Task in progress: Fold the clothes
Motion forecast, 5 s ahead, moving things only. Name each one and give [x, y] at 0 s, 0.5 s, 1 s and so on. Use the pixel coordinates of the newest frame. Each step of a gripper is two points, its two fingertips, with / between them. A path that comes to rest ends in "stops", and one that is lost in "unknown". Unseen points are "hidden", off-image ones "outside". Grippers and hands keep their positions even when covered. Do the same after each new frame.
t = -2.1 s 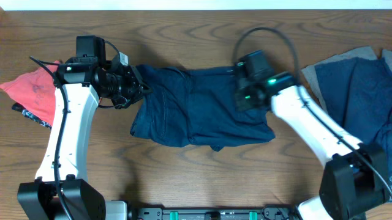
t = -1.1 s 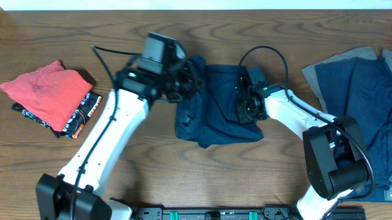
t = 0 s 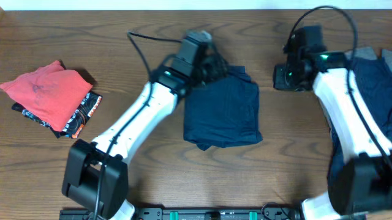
navy blue shorts: [222, 108] [222, 108] [220, 109] [212, 107] [209, 109] [212, 110] [220, 114] [219, 116] [218, 117] [211, 114] [157, 85]
robot's left gripper: [215, 66]/[227, 62] [186, 52]/[197, 48] [189, 87]/[199, 84] [174, 136]/[186, 132] [164, 97]/[192, 94] [158, 97]/[184, 95] [186, 106]/[209, 104] [188, 106]/[208, 102] [192, 109]/[212, 106] [202, 113]/[203, 113] [144, 77]/[145, 77]
robot's right gripper: [277, 82]/[282, 82] [225, 120]/[229, 119] [232, 146]/[238, 145] [259, 106]/[270, 106] [261, 110]/[272, 110] [261, 112]/[272, 112] [261, 112]/[272, 112] [250, 115]/[260, 114] [249, 115]/[259, 114] [249, 116]/[258, 115] [264, 120]/[273, 120]

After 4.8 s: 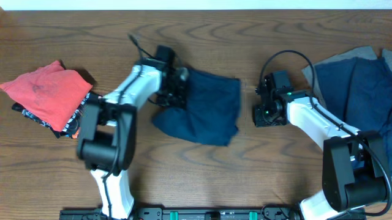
navy blue shorts: [201, 108] [92, 49] [53, 66] [49, 87] [49, 92] [49, 93] [48, 92] stops
robot's left gripper: [179, 102]/[180, 102] [74, 46]/[76, 45] [37, 70]/[38, 69] [16, 112]/[29, 94] [22, 92]/[31, 75] [48, 120]/[56, 101] [52, 91]/[66, 67] [145, 93]/[171, 87] [136, 140]/[166, 136] [131, 137]/[162, 135] [127, 136]/[158, 137]
robot's right gripper: [256, 120]/[265, 120] [265, 120]/[274, 121] [265, 121]/[274, 122] [265, 121]/[274, 122] [265, 121]/[274, 122] [265, 122]/[274, 122] [255, 118]/[273, 120] [253, 115]/[276, 122] [270, 145]/[294, 154] [278, 130]/[306, 134] [295, 137]/[330, 138]

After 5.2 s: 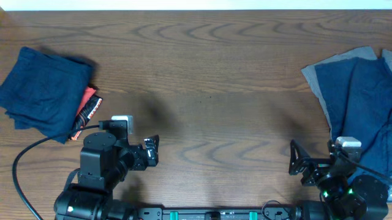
robot's left gripper: [127, 136]/[158, 137] [127, 136]/[158, 137] [127, 136]/[158, 137] [127, 136]/[158, 137] [127, 136]/[158, 137] [127, 136]/[158, 137] [125, 139]/[156, 139] [110, 138]/[141, 135] [108, 123]/[140, 123] stops
robot's right gripper: [293, 142]/[327, 143] [288, 156]/[321, 159] [288, 132]/[325, 126] [277, 126]/[311, 117] [283, 125]/[318, 120] stops

